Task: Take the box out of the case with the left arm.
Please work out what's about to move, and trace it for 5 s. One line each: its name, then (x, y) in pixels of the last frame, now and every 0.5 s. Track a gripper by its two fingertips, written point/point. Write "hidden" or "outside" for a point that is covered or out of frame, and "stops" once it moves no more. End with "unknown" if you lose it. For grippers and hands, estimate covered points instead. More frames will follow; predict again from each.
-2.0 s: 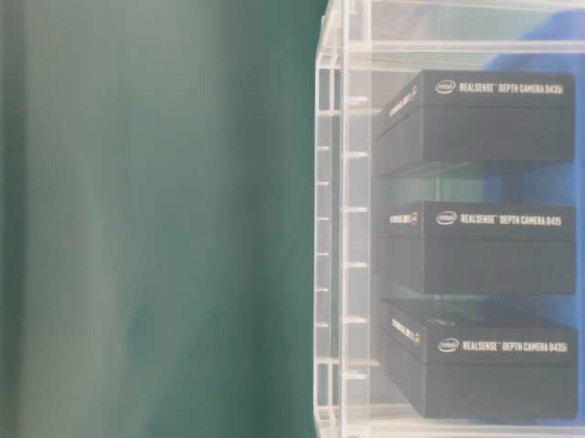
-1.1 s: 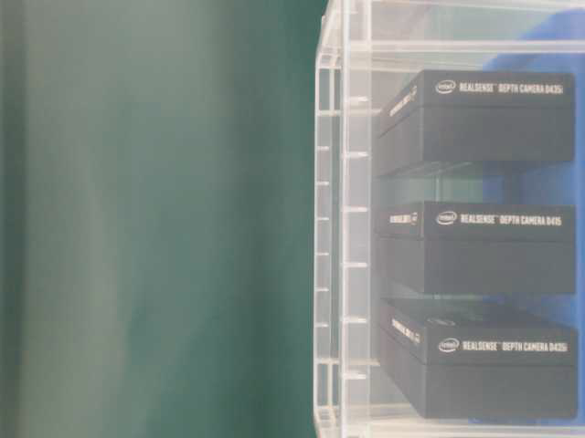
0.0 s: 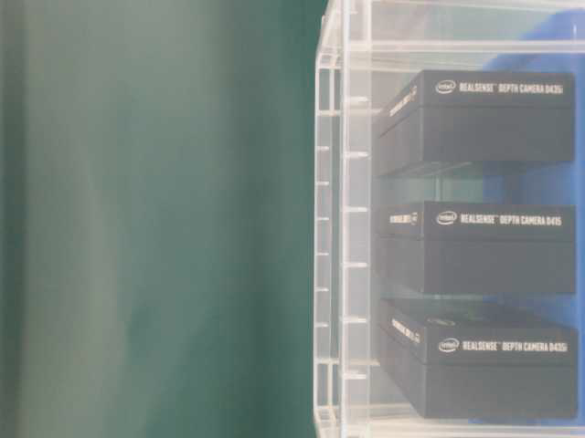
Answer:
black gripper with teal tape: outside outside outside outside outside outside outside outside outside (205, 287)/(221, 377) (230, 211)/(246, 304)

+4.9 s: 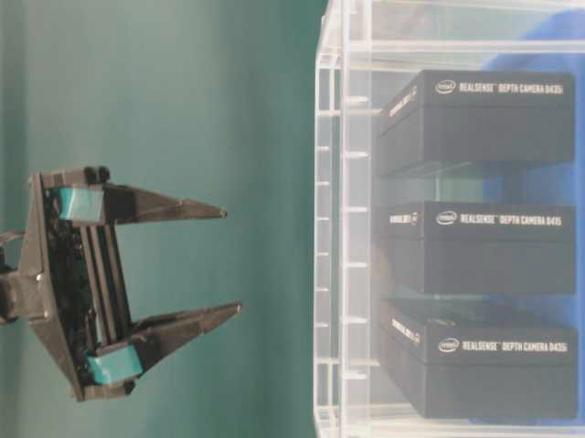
black gripper with teal tape: (227, 214)/(243, 307) (247, 202)/(259, 295) (261, 194)/(271, 288) (267, 193)/(277, 286) (305, 198)/(312, 289) (350, 202)/(355, 293) (374, 202)/(379, 293) (397, 201)/(401, 293) (425, 200)/(425, 292) (436, 198)/(435, 291) (431, 201)/(426, 293)

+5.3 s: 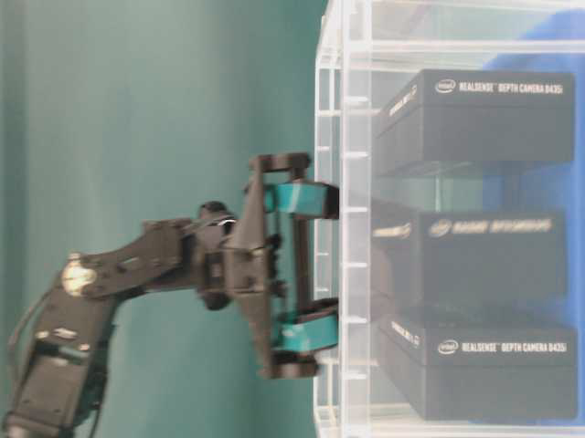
black RealSense D415 box: (465, 257) (331, 237) (217, 254) (189, 266) (187, 260) (184, 249) (168, 232) (141, 228) (142, 225) (254, 241) (449, 284)
black gripper with teal tape: (422, 211)/(414, 305) (288, 193)/(280, 287) (178, 211)/(161, 304) (152, 221)/(129, 315) (149, 216)/(129, 310) (142, 205)/(127, 302) (108, 174)/(94, 299) (57, 144)/(30, 323) (32, 132)/(0, 342) outside (384, 169)/(369, 380)

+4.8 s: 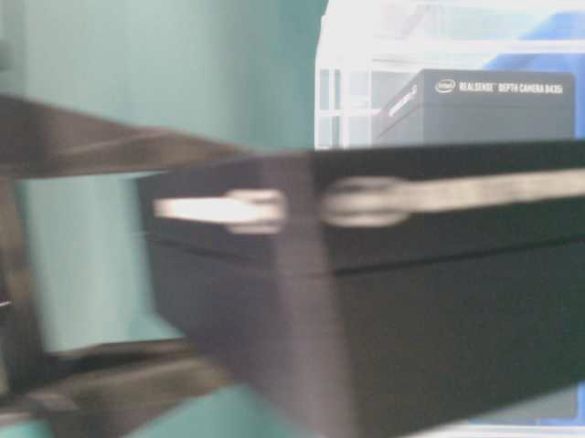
black RealSense D415 box: (402, 278) (521, 292) (535, 287) (544, 273) (552, 259) (559, 248) stops
black gripper with teal tape: (261, 155)/(251, 372) (571, 190)/(548, 391) (583, 185)/(583, 392) (480, 168)/(487, 364) (375, 151)/(389, 336) (271, 140)/(292, 314) (190, 151)/(218, 316) outside outside outside outside

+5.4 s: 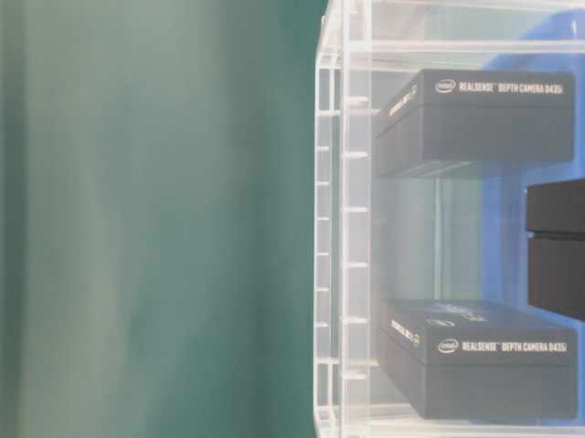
black gripper with teal tape: outside outside outside (241, 289)/(251, 378) (250, 292)/(258, 383) (258, 290)/(266, 381) (266, 292)/(273, 384) (298, 299)/(306, 388) (347, 299)/(352, 388) (387, 302)/(391, 389) (411, 303)/(412, 393)

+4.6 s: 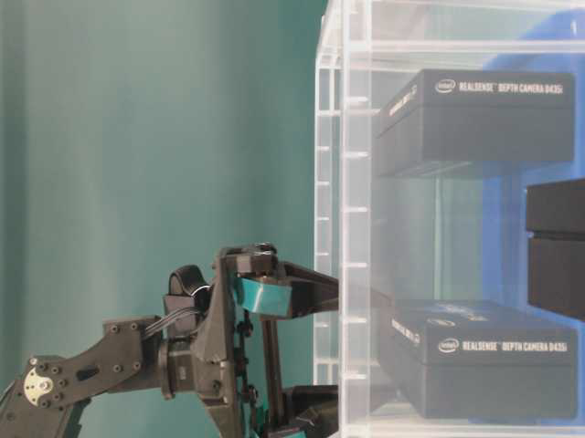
black RealSense D435i box: (478, 359) (478, 355) (478, 356) (478, 361) (472, 365) (364, 374) (234, 386) (173, 390) (171, 382) stops
black gripper with teal tape: (394, 302)/(398, 390) (415, 303)/(415, 393) (421, 304)/(419, 396) (426, 307)/(423, 397) (420, 313)/(417, 399) (323, 323)/(319, 410) (205, 338)/(200, 424) (141, 349)/(137, 432) (139, 341)/(136, 425) stops

